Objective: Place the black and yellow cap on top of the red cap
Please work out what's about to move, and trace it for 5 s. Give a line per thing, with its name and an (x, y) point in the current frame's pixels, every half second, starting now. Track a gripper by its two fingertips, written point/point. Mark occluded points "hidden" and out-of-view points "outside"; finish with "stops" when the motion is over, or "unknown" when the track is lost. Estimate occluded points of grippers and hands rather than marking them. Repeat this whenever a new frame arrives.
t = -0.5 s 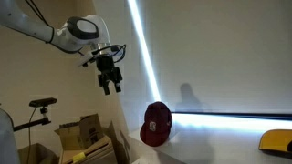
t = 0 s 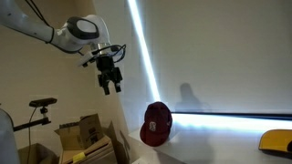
gripper: (119, 91)/(109, 94) (119, 92)/(109, 94) (119, 92)/(109, 94) (119, 91)/(109, 94) (123, 86)/(112, 89) (139, 61)/(131, 64) (174, 60)/(166, 64) (177, 60)/(170, 63) (235, 74)/(226, 69) (237, 75)/(228, 70) (233, 109)/(231, 102)

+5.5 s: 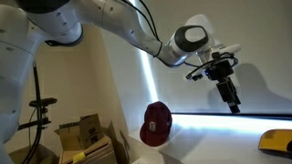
black and yellow cap: (281, 141) (281, 141) (281, 141) (281, 141) (281, 141) (281, 141) (282, 144) (284, 149) (287, 145) (280, 113) (253, 66)
gripper: (238, 112)/(238, 104) (287, 134)/outside outside outside outside/(290, 137) outside/(287, 140) outside outside outside outside (249, 54)/(249, 54)

